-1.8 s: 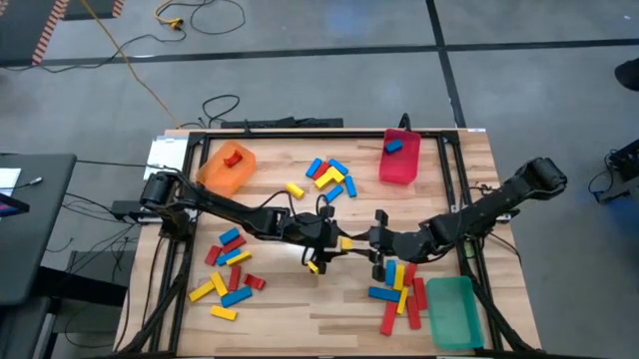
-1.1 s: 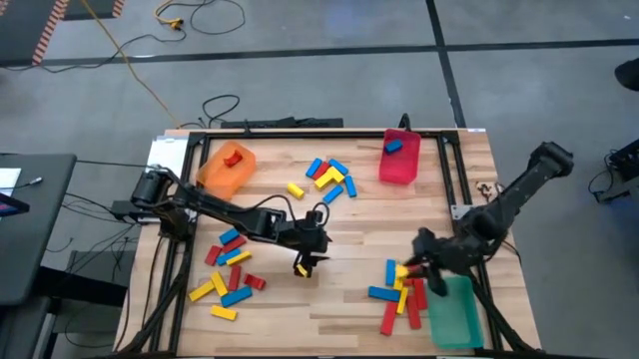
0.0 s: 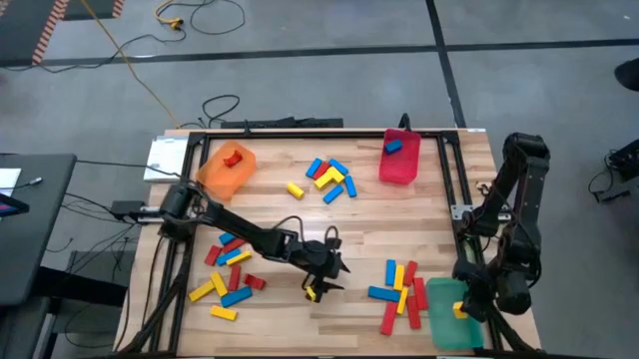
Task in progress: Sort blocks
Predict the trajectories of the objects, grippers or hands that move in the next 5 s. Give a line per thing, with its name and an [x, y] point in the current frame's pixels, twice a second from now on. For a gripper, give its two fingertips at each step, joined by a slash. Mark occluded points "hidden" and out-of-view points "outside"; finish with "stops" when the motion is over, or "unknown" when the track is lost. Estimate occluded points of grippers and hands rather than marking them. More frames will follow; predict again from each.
short yellow block: [460, 310] [457, 315] [451, 317] [445, 317] stops
red rectangular block: [409, 273] [409, 273] [409, 273] [409, 273] [409, 273] [409, 273] [409, 273] [409, 273] [403, 275] [393, 278] [386, 277]
long yellow block: [398, 277] [398, 277] [398, 277] [398, 277] [398, 277] [398, 277] [398, 277] [398, 277] [393, 276] [385, 273] hidden
robot's left gripper: [351, 275]/[346, 290] [367, 286]/[362, 301] [372, 286]/[368, 301] [371, 287]/[366, 302] [357, 275]/[353, 290] [344, 271]/[339, 285] [339, 271]/[334, 285] stops
robot's right gripper: [461, 312]/[463, 305] [459, 318]/[462, 311] [456, 319]/[459, 309] [451, 321]/[456, 307] [427, 309]/[428, 292] [411, 285]/[408, 266] [417, 272]/[411, 254] [418, 273]/[409, 256] [419, 275]/[411, 263] [410, 272]/[407, 267] [408, 272]/[405, 267]

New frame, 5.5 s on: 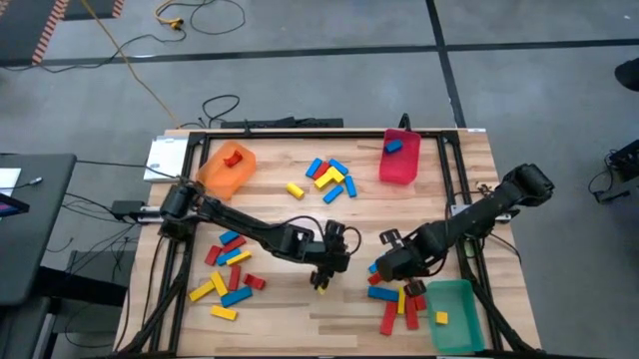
red rectangular block: [378, 276] [360, 270] [354, 259] [354, 260] [354, 259] [354, 259] hidden hidden hidden hidden [230, 161]
robot's left gripper: [348, 247]/[343, 261] [349, 262]/[341, 273] [353, 250]/[347, 262] [354, 256]/[348, 268] [353, 263]/[350, 268] [352, 264]/[349, 267] [330, 238]/[328, 242] [271, 169]/[271, 173] [241, 150]/[243, 153] [241, 153]/[243, 155] [248, 160]/[250, 162]
robot's right gripper: [389, 272]/[387, 267] [369, 266]/[366, 259] [365, 261]/[363, 255] [365, 261]/[362, 254] [364, 261]/[362, 254] [364, 261]/[362, 255] [369, 249]/[367, 235] stops

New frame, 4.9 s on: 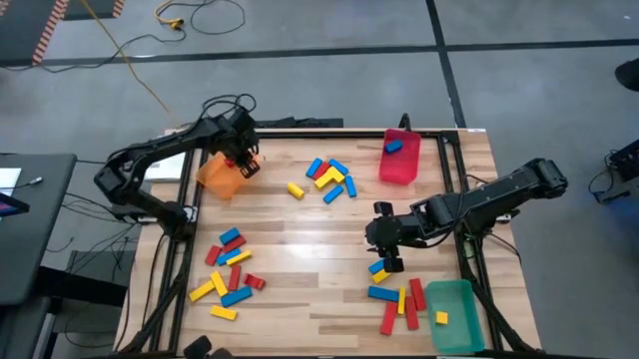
robot's left gripper: [246, 158]/[248, 161] [251, 160]/[253, 163] [251, 159]/[254, 164] [253, 155]/[256, 160] [260, 150]/[263, 155] [275, 194]/[276, 201] [273, 238]/[272, 246] [276, 252]/[275, 260] [262, 273]/[259, 279] [244, 291]/[243, 298] [240, 293]/[240, 301]
robot's right gripper: [368, 251]/[366, 237] [368, 251]/[366, 237] [368, 251]/[366, 238] [368, 251]/[366, 238] [366, 251]/[364, 237] [361, 246]/[359, 232] [351, 237]/[349, 222] [350, 204]/[351, 192] [336, 222]/[335, 210] [332, 233]/[330, 220] [331, 232]/[329, 219]

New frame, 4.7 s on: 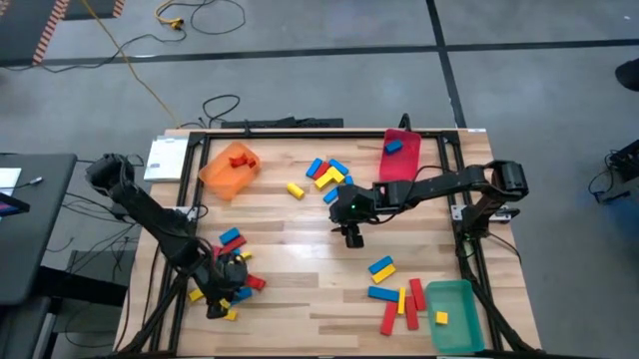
long blue block: [237, 296] [245, 298] hidden hidden [283, 249] [286, 248] [285, 249] [294, 251] [303, 253] [311, 255] [316, 257]
red arch block: [255, 282] [256, 284] hidden hidden hidden hidden hidden hidden hidden [258, 245] [258, 245]
robot's left gripper: [239, 293]/[238, 301] [246, 294]/[246, 302] [272, 275]/[272, 282] [288, 243]/[288, 250] [289, 237]/[289, 245] [285, 239]/[285, 253] [276, 247]/[276, 261] [274, 247]/[275, 258] [289, 247]/[288, 255] [312, 256]/[309, 262] [316, 258]/[312, 264]
robot's right gripper: [331, 232]/[330, 220] [331, 232]/[329, 219] [332, 233]/[330, 221] [333, 238]/[331, 225] [337, 240]/[335, 227] [336, 241]/[334, 228] [337, 241]/[334, 228] [337, 243]/[335, 230] [338, 260]/[333, 247] [337, 265]/[332, 252] [331, 260]/[327, 249]

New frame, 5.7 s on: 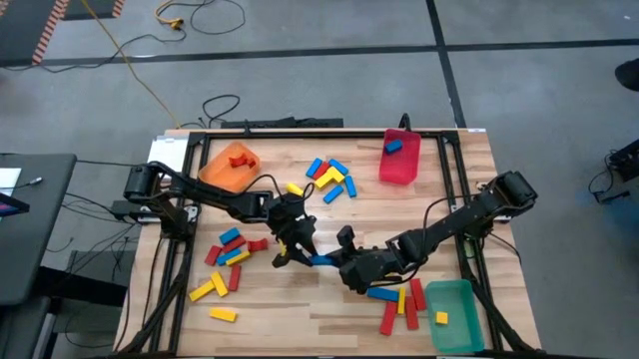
long blue block: [323, 260] [329, 242] [330, 233] [326, 234] [329, 232] [323, 225] [327, 227] stops
robot's left gripper: [319, 254]/[314, 262] [318, 230]/[315, 242] [321, 216]/[319, 229] stops
robot's right gripper: [328, 261]/[327, 256] [339, 237]/[339, 232] [338, 236]/[338, 230] [334, 237]/[333, 231] [339, 233]/[339, 228] [332, 230]/[332, 224] [331, 229]/[330, 224] [338, 230]/[338, 225] [336, 233]/[336, 228] [333, 233]/[333, 227] [329, 231]/[329, 226]

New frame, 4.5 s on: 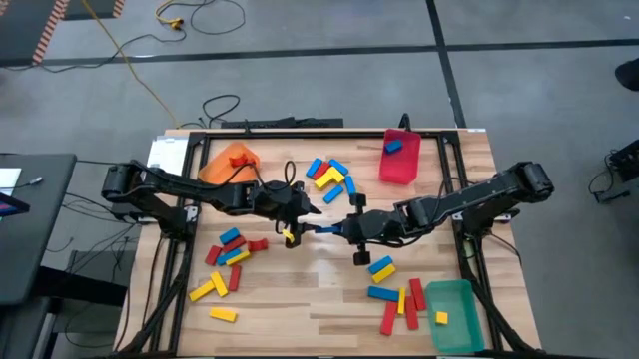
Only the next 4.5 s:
long blue block: [329, 229] [329, 229] [332, 223] [344, 191] [370, 160] [393, 138] [395, 146] stops
robot's left gripper: [322, 214]/[321, 227] [323, 214]/[322, 227] [323, 213]/[323, 226] [313, 206]/[314, 219] [311, 222]/[310, 234] [310, 236]/[308, 249] stops
robot's right gripper: [333, 233]/[333, 227] [329, 231]/[329, 226] [327, 226]/[327, 220] [339, 198]/[341, 194] [368, 148]/[371, 144] [392, 138]/[395, 136] [403, 134]/[407, 132] [407, 133]/[411, 132] [404, 134]/[408, 133] [402, 134]/[406, 133]

